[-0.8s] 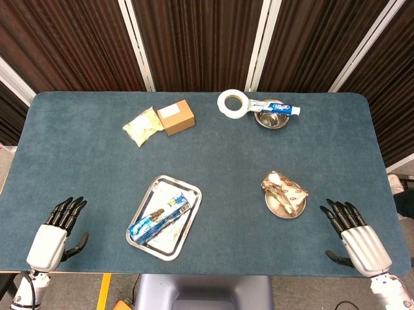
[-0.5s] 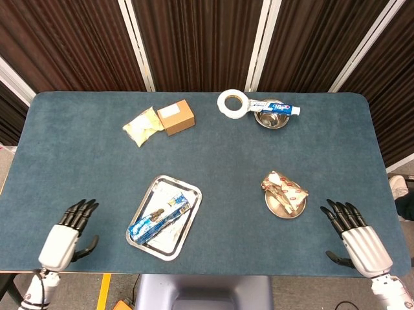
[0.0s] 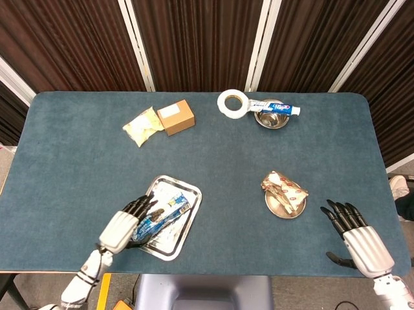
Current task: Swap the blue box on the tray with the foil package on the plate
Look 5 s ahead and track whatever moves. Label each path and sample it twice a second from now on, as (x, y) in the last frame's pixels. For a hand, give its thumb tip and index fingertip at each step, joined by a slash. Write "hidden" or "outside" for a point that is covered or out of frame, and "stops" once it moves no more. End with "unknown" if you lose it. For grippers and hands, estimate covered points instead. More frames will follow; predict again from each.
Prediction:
blue cookie box: (159, 219) (160, 218) (178, 197) (199, 176) (214, 166) (217, 169) stops
gold foil package with red marks: (284, 191) (284, 191) (284, 191) (284, 191) (284, 191) (284, 191) (284, 189) (281, 185) (254, 217) (240, 236) (241, 236)
left robot hand: (151, 236)/(157, 201) (161, 231)/(168, 199) (175, 208)/(179, 187) (197, 184)/(202, 164) (213, 174)/(221, 148) (180, 189)/(187, 155) (136, 200)/(139, 165) (120, 202)/(121, 168) (116, 205)/(114, 170) (111, 207)/(108, 172) (102, 206)/(99, 171)
right robot hand: (327, 253)/(321, 207) (327, 251)/(322, 205) (328, 249)/(324, 203) (330, 240)/(328, 195) (329, 237)/(327, 192) (310, 226)/(306, 183) (292, 208)/(288, 172) (283, 200)/(283, 172) (263, 230)/(248, 196) (260, 228)/(240, 188) (245, 189)/(228, 150)

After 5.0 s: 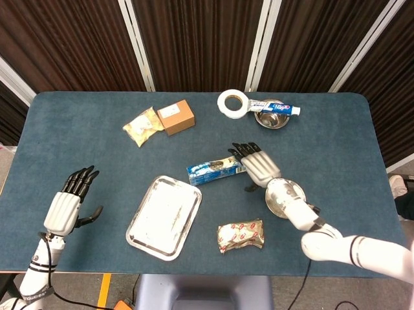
blue cookie box: (217, 169) (216, 168) (223, 165) (264, 175) (284, 184) (280, 185) stops
gold foil package with red marks: (241, 236) (241, 236) (241, 236) (241, 236) (241, 236) (241, 236) (241, 236) (241, 236) (241, 236) (235, 228) (175, 208)
left robot hand: (102, 206)/(99, 171) (92, 202)/(88, 168) (91, 204)/(87, 170) (103, 212)/(103, 179) (113, 217)/(115, 185) (117, 219)/(119, 186) (143, 233)/(150, 199) (202, 255)/(218, 219) (230, 252)/(248, 218) (230, 237)/(235, 220) (172, 216)/(176, 198)
right robot hand: (245, 189)/(228, 150) (226, 182)/(215, 153) (224, 176)/(217, 151) (264, 187)/(260, 161) (285, 199)/(279, 169) (289, 206)/(280, 170) (311, 217)/(306, 177) (334, 224)/(337, 180) (349, 218)/(358, 172) (344, 222)/(351, 175) (334, 229)/(336, 184)

